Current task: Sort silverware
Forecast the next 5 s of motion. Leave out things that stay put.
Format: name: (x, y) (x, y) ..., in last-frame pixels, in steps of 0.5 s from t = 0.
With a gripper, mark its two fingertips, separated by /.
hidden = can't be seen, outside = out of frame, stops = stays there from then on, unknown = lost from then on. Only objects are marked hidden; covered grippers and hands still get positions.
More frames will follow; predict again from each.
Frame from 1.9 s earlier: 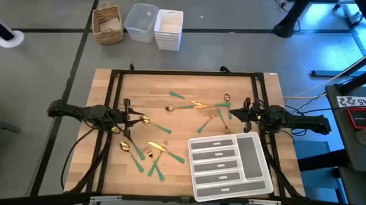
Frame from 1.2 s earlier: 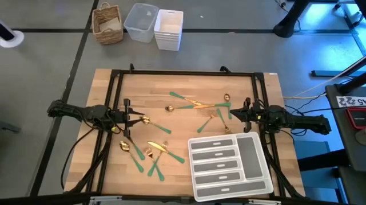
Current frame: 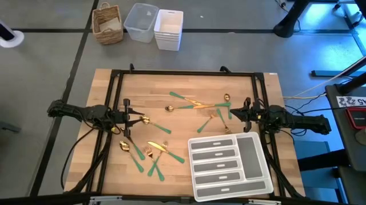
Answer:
robot's right gripper: (230, 111)/(230, 110) (233, 105)/(233, 105) (220, 97)/(221, 93) (216, 97)/(217, 95) (214, 103)/(214, 100) (212, 105)/(213, 103) (213, 106)/(213, 102) (214, 106)/(214, 103) (214, 105)/(214, 105) (214, 105)/(214, 104) (213, 101)/(213, 100)

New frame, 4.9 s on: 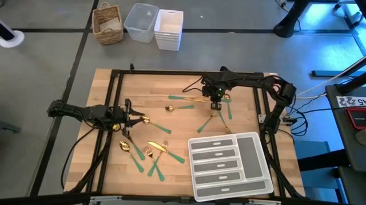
gold knife with green handle: (212, 99) (214, 118) (216, 136) (214, 142) stops
robot's left gripper: (145, 115)/(145, 119) (145, 115)/(145, 119) (145, 115)/(145, 119) (145, 115)/(145, 119) (145, 115)/(144, 119) (144, 115)/(143, 119) (152, 131)/(150, 136) (157, 163)/(155, 167) (156, 162)/(153, 165) (156, 158)/(154, 161) (155, 159)/(153, 162)
robot's right gripper: (213, 101)/(213, 100) (211, 118)/(211, 117) (217, 140)/(217, 139) (216, 143)/(215, 142) (213, 145)/(212, 142) (212, 144)/(211, 140) (210, 141)/(209, 137) (209, 140)/(208, 136) (214, 135)/(214, 130) (220, 125)/(220, 120) (225, 122)/(225, 117)

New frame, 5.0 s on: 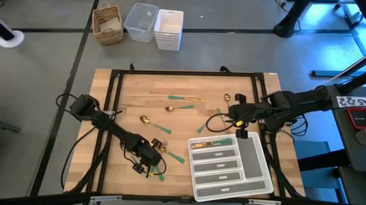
gold fork with green handle: (155, 164) (157, 162) (161, 159) (183, 160) (205, 160) (210, 157) (212, 153) stops
robot's left gripper: (155, 159)/(153, 162) (154, 160)/(154, 161) (159, 157)/(159, 157) (191, 141)/(191, 141) (208, 158)/(207, 159) (210, 154)/(210, 154) (208, 154)/(208, 154) (207, 152)/(207, 155) (200, 141)/(200, 144) (186, 129)/(186, 130) (185, 128)/(185, 130)
robot's right gripper: (225, 122)/(225, 117) (222, 128)/(222, 124) (219, 132)/(219, 128) (219, 128)/(219, 124) (221, 128)/(221, 123) (225, 125)/(225, 120) (225, 125)/(225, 121) (225, 126)/(225, 121) (227, 109)/(230, 107) (229, 101)/(233, 99) (227, 100)/(231, 99)

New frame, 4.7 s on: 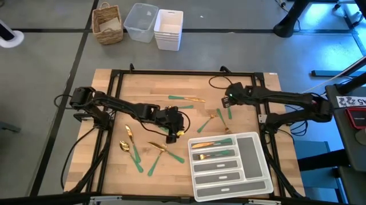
small gold spoon with green handle: (228, 106) (229, 106) (230, 106) (230, 107) (229, 109) (227, 116) (222, 136) (219, 155) (218, 164) (218, 167) (218, 168)
robot's left gripper: (184, 129)/(184, 130) (184, 130)/(184, 131) (184, 130)/(184, 132) (184, 130)/(184, 132) (180, 127)/(180, 128) (181, 117)/(180, 119) (181, 119)/(181, 120) (182, 122)/(182, 123) (182, 126)/(182, 127) (178, 127)/(178, 128) (162, 126)/(162, 128)
robot's right gripper: (231, 98)/(235, 97) (228, 102)/(231, 101) (227, 104)/(230, 103) (228, 104)/(228, 104) (227, 106)/(227, 106) (223, 113)/(223, 113) (216, 139)/(216, 139) (212, 163)/(212, 163) stops

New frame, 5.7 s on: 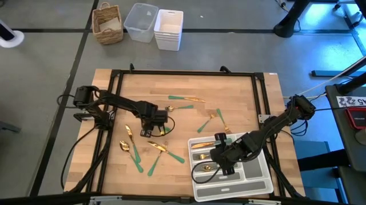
large gold spoon with green handle: (155, 124) (156, 123) (157, 123) (157, 123) (162, 121) (186, 131) (208, 151) (218, 162) (219, 164) stops
robot's left gripper: (153, 121)/(152, 126) (156, 121)/(155, 125) (157, 118)/(156, 123) (155, 122)/(155, 124) (160, 125)/(160, 125) (185, 135)/(185, 135) (209, 154)/(209, 154) (218, 166)/(217, 166) (215, 163)/(215, 165) (216, 159)/(216, 163) (197, 127)/(197, 129)
robot's right gripper: (214, 157)/(213, 154) (214, 156)/(213, 153) (214, 156)/(214, 153) (220, 150)/(219, 147) (227, 130)/(228, 127) (226, 131)/(227, 128) (230, 125)/(230, 122) (234, 125)/(234, 122) (234, 126)/(234, 122) (234, 126)/(234, 123) (220, 121)/(221, 118)

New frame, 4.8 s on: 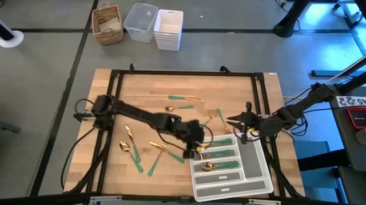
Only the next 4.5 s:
small gold spoon with green handle: (179, 108) (179, 108) (179, 108) (179, 108) (179, 108) (183, 105) (196, 121) (208, 140) (216, 156) (218, 162)
robot's left gripper: (202, 143)/(202, 146) (187, 110)/(187, 113) (182, 103)/(182, 105) (178, 106)/(178, 109) (177, 107)/(177, 109) (180, 107)/(180, 107) (193, 122)/(193, 122) (205, 153)/(205, 153) (216, 163)/(216, 163) (216, 165)/(216, 166)
robot's right gripper: (226, 121)/(227, 118) (218, 127)/(218, 123) (216, 128)/(216, 125) (215, 129)/(215, 126) (215, 129)/(215, 126) (215, 129)/(215, 126) (218, 130)/(218, 127) (220, 123)/(220, 120) (220, 123)/(220, 120) (220, 127)/(220, 124)

